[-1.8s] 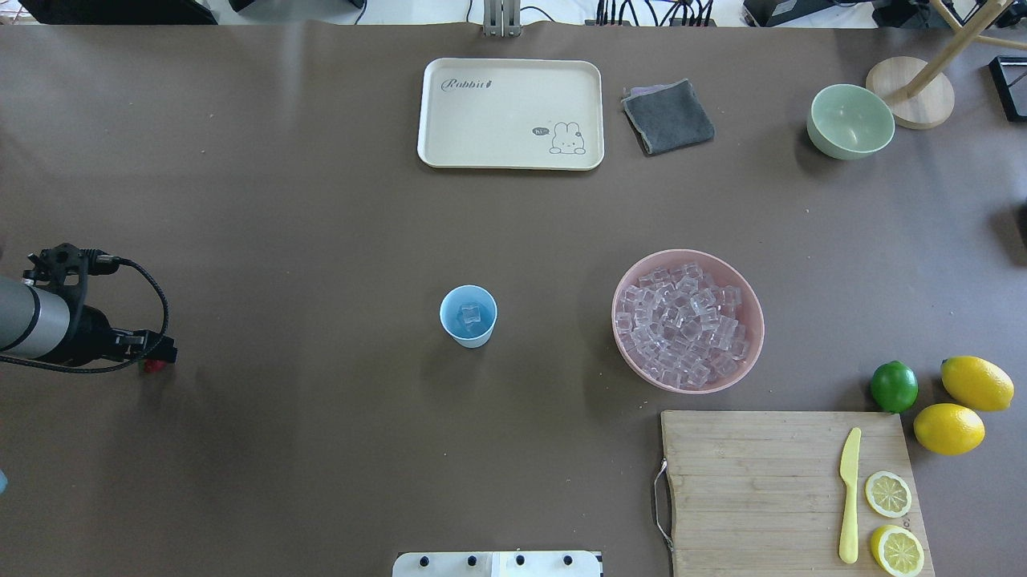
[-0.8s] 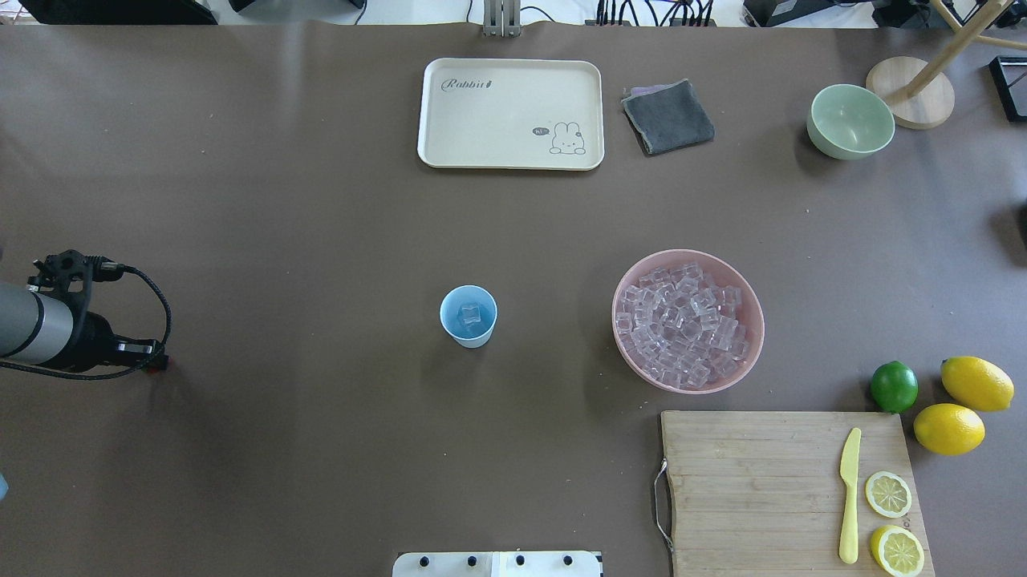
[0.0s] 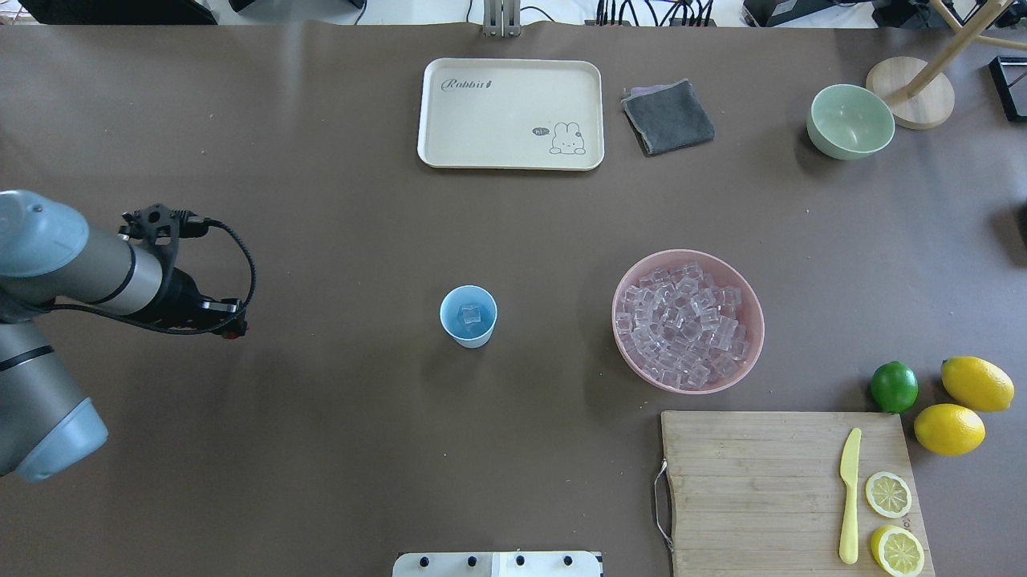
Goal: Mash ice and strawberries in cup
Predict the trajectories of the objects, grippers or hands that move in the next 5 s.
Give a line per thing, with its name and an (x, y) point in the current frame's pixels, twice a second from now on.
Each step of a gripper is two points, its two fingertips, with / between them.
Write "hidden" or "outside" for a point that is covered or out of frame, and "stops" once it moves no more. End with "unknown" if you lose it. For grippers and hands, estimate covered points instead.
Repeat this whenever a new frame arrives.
red strawberry: (229, 329) (339, 272) (414, 264) (456, 287) (464, 304) (465, 320) stops
robot's left gripper: (221, 327)/(242, 328) (325, 269)/(348, 268) (409, 255)/(432, 253) (444, 287)/(467, 285) (451, 303)/(474, 301) (429, 307)/(483, 302) (348, 295)/(411, 293) (206, 265)/(268, 270) (52, 236)/(112, 246) outside/(47, 239) outside/(11, 233)

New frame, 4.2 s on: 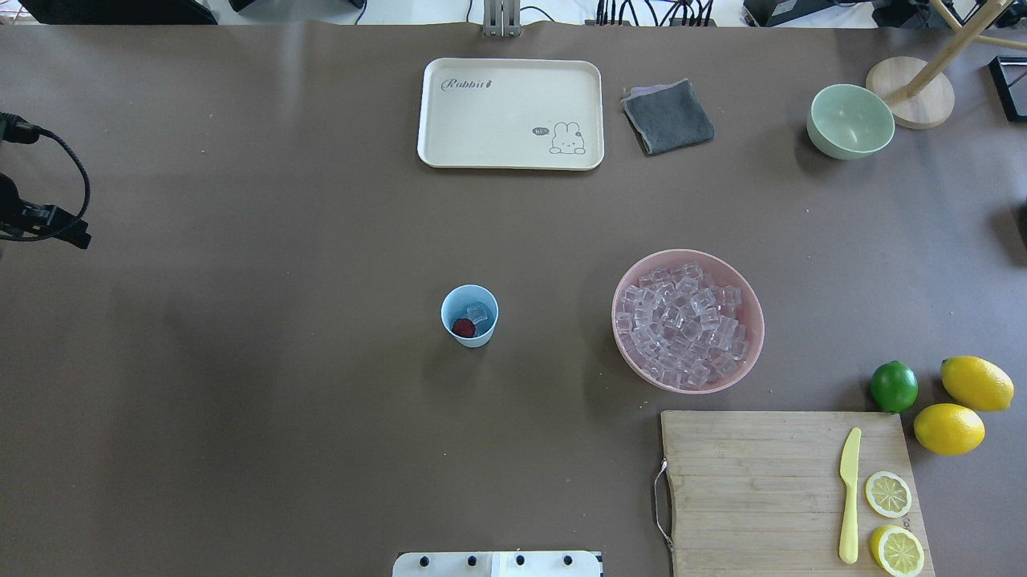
robot's left gripper: (10, 230)/(70, 241) outside/(27, 236) outside/(4, 233) outside outside outside outside outside outside outside (31, 206)/(47, 210)

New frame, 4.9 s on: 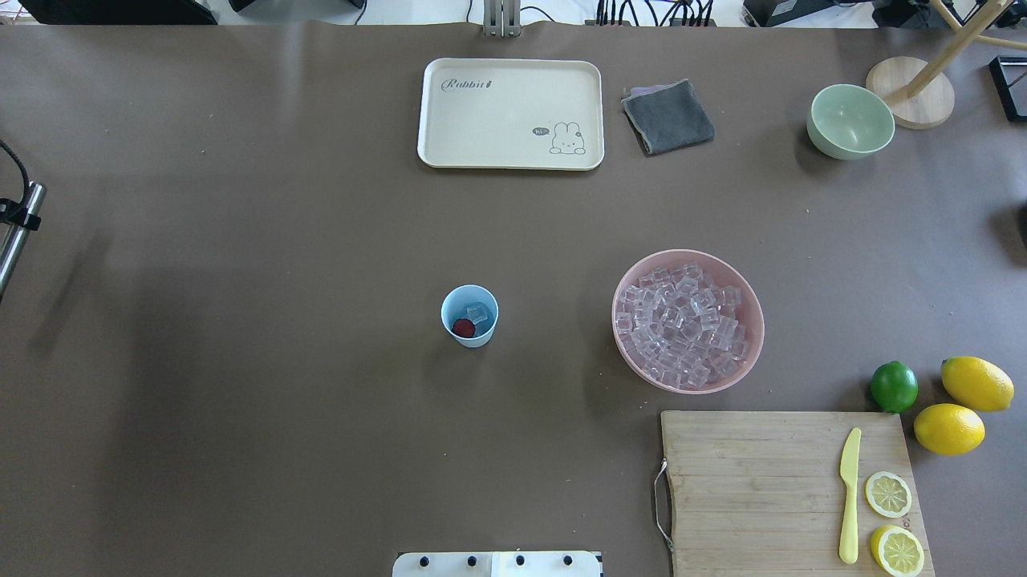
steel muddler with black tip: (13, 250) (131, 182) (249, 114) (363, 129) (405, 127) (456, 198) (452, 224) (455, 237) (462, 257) (459, 263) (458, 264)
robot's left gripper: (18, 220)/(34, 223) (140, 124)/(155, 129) (248, 73)/(261, 77) (345, 98)/(359, 102) (385, 89)/(401, 96) (454, 179)/(471, 191) (443, 195)/(463, 209) (459, 220)/(477, 233) (453, 228)/(471, 241) stops

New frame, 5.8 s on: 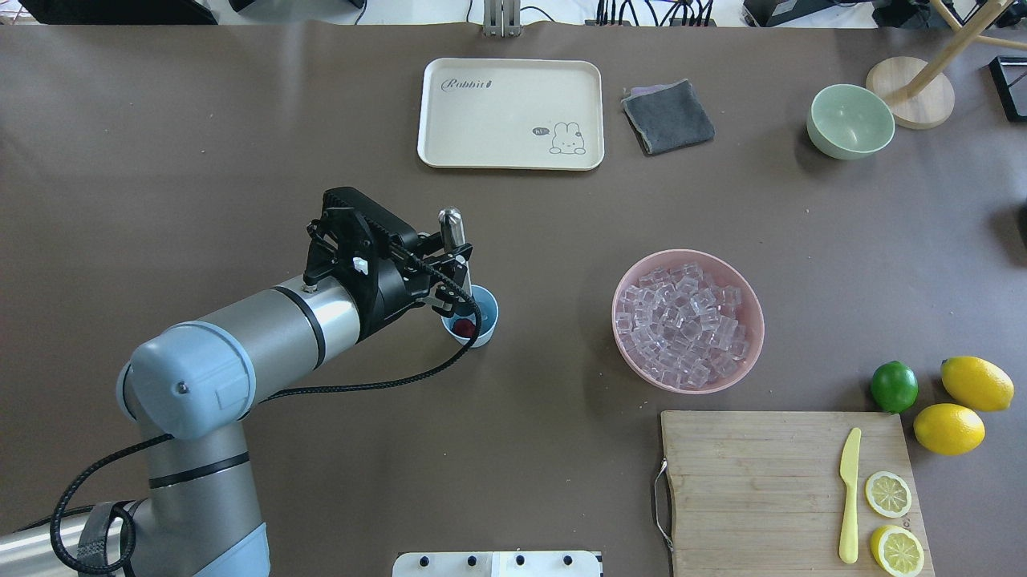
steel muddler with black tip: (459, 263) (444, 251) (350, 204) (148, 206) (55, 220) (19, 234) (40, 217) stops
robot's left gripper: (449, 235)/(467, 247) (449, 228)/(468, 240) (329, 170)/(347, 177) (117, 163)/(135, 163) outside outside outside outside outside outside outside

